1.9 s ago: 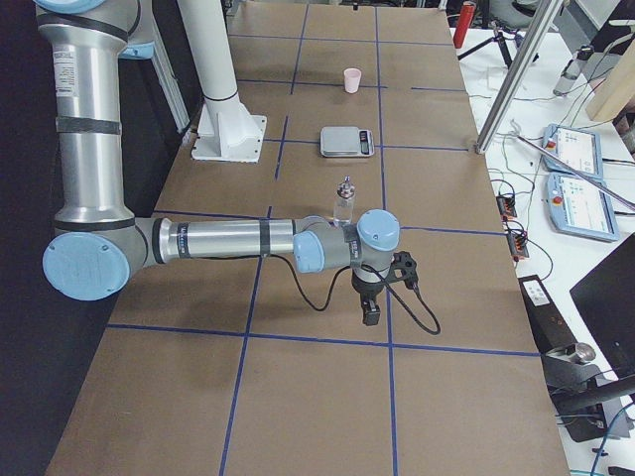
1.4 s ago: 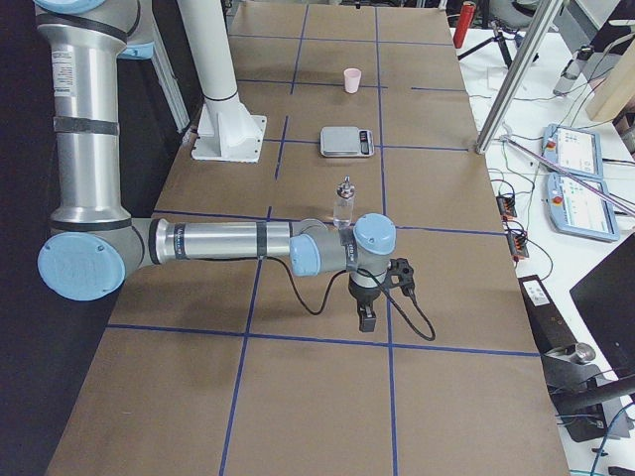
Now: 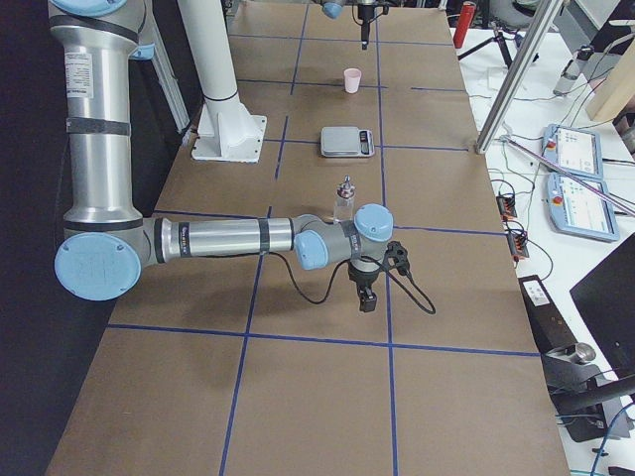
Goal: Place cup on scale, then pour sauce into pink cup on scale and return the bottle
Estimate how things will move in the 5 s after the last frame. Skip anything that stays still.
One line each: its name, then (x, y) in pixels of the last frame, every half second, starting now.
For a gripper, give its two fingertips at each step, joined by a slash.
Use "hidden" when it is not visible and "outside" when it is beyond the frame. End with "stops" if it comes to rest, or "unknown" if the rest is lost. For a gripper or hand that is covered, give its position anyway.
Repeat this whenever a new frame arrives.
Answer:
pink cup: (352, 80) (352, 80) (352, 80) (352, 80) (351, 83) (354, 96) (354, 112) (351, 124) stops
robot's left gripper: (366, 46)/(365, 52) (359, 61)/(358, 68) (354, 66)/(353, 74) (351, 73)/(351, 77) (352, 75)/(352, 75) (356, 82)/(357, 82) (353, 110)/(353, 111) (351, 122)/(351, 122) (350, 123)/(350, 123) (349, 123)/(349, 123) (347, 114)/(348, 121)
robot's right gripper: (353, 280)/(363, 308) (350, 272)/(359, 301) (349, 272)/(358, 301) (349, 272)/(358, 301) (350, 271)/(358, 300) (350, 269)/(359, 298) (351, 265)/(360, 293) (351, 264)/(360, 293) (352, 260)/(362, 288) stops

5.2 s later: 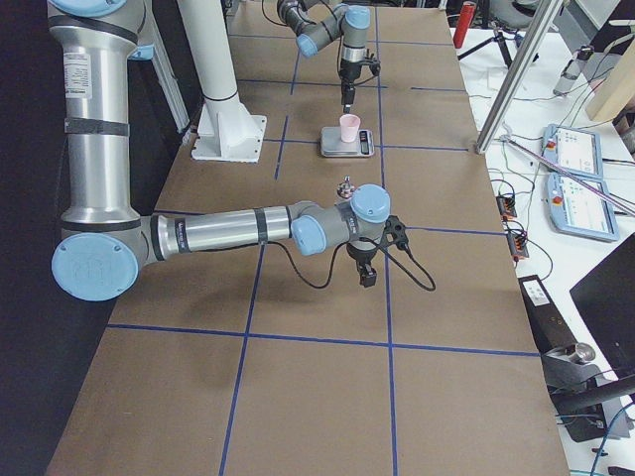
robot's left gripper: (345, 106)/(347, 114) (348, 76)/(351, 82) (359, 62)/(363, 69) (368, 50)/(367, 59) (371, 44)/(367, 54) stops
robot's right gripper: (352, 253)/(363, 281) (342, 233)/(352, 260) (320, 211)/(325, 237) (311, 199)/(313, 221) (326, 197)/(327, 218) (332, 193)/(331, 214) (334, 193)/(333, 214) (335, 193)/(335, 213) (335, 200)/(335, 219) (337, 203)/(337, 222) (344, 199)/(344, 218)

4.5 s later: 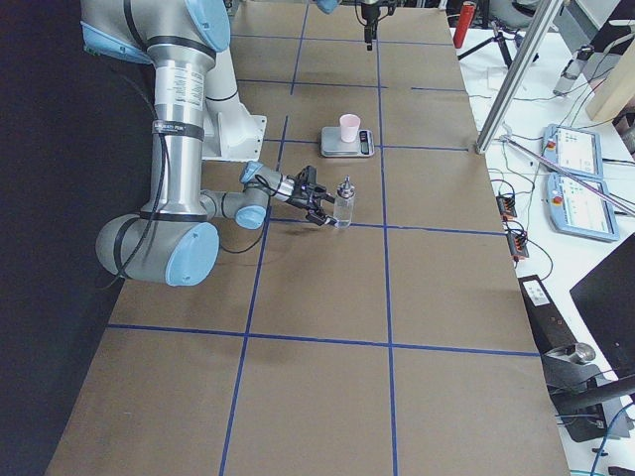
clear glass sauce bottle with metal spout: (343, 204) (344, 204) (344, 204) (346, 202) (350, 192) (354, 183) (358, 161) (360, 142) (360, 133) (359, 129) (358, 135)
robot's right gripper: (336, 203)/(336, 222) (344, 200)/(344, 218) (348, 197)/(348, 216) (348, 200)/(348, 220) (352, 198)/(353, 212) (358, 186)/(360, 200) (364, 161)/(367, 170) (365, 147)/(368, 152) (367, 144)/(370, 141) (362, 139)/(367, 130) (360, 144)/(365, 134)

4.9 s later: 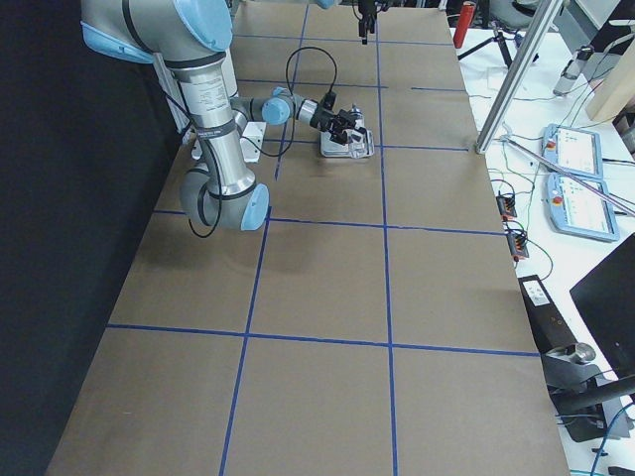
robot's right gripper: (360, 144)/(365, 133) (361, 146)/(366, 134) (364, 149)/(370, 136) (366, 147)/(371, 133) (367, 145)/(373, 129) (369, 143)/(373, 126) (369, 141)/(374, 124) (370, 139)/(374, 122) (369, 140)/(374, 125) (363, 145)/(367, 136) (359, 143)/(362, 145)

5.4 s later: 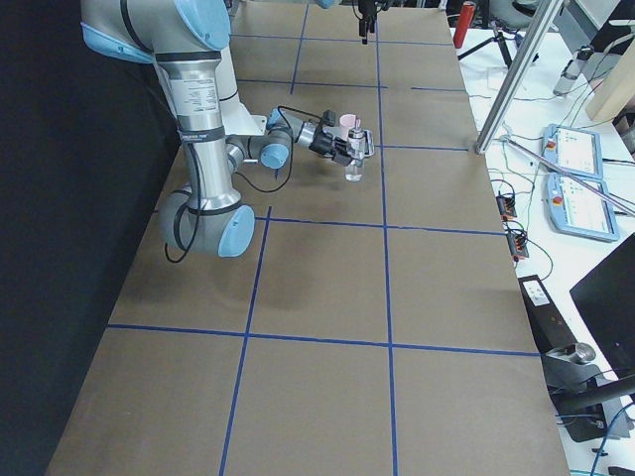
clear glass sauce bottle with metal spout: (355, 153) (353, 167) (351, 182) (348, 196) stops
robot's right gripper: (361, 156)/(362, 164) (358, 177)/(358, 189) (356, 188)/(355, 201) (355, 196)/(354, 209) (355, 198)/(353, 211) (355, 199)/(353, 212) (353, 197)/(351, 213) (350, 195)/(348, 214) (334, 195)/(333, 214) (322, 203)/(320, 222) (316, 216)/(316, 235)

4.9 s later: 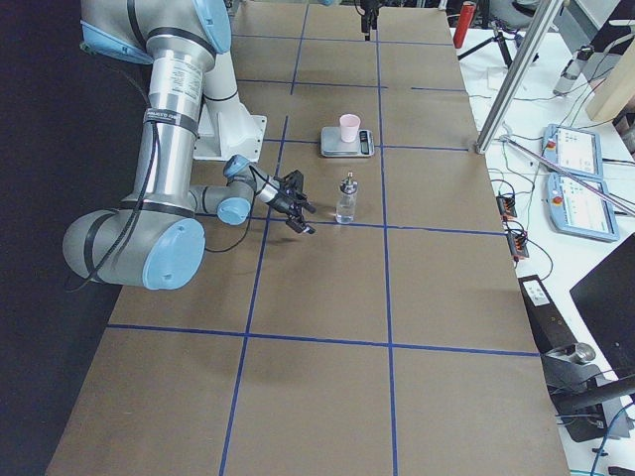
robot's left gripper: (375, 31)/(368, 41) (376, 29)/(370, 40) (383, 14)/(376, 24) outside/(375, 1) outside outside outside outside outside outside outside
robot's right gripper: (315, 213)/(314, 232) (325, 226)/(327, 244) (345, 242)/(350, 264) (386, 258)/(397, 282) (382, 276)/(391, 306) (355, 301)/(362, 333) (349, 309)/(355, 342) (347, 310)/(354, 343) (347, 305)/(353, 338) stops

